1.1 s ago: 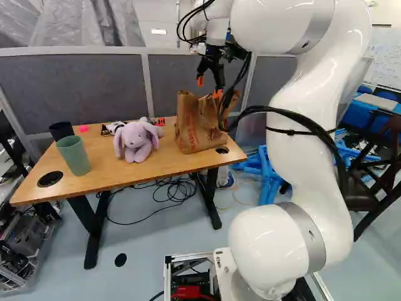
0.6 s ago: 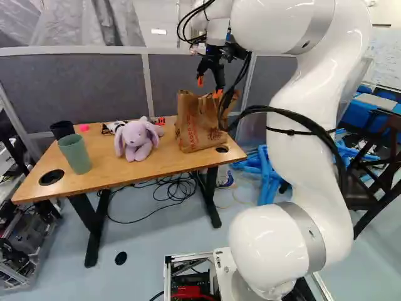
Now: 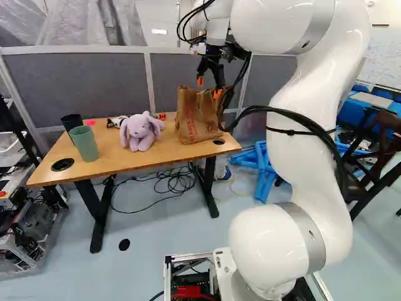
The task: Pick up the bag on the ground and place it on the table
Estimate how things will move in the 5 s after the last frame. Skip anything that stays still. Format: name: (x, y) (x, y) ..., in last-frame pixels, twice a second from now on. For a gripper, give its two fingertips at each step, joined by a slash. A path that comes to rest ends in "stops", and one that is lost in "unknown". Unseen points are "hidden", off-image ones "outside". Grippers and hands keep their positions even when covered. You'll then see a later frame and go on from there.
robot's right gripper: (201, 88)/(215, 100) (201, 88)/(215, 100) (201, 89)/(215, 100) (201, 90)/(216, 102) (200, 92)/(216, 105) (200, 95)/(217, 109) (200, 100)/(219, 115) (201, 108)/(222, 120) (203, 116)/(226, 125) (204, 123)/(229, 129) (206, 129)/(232, 132)

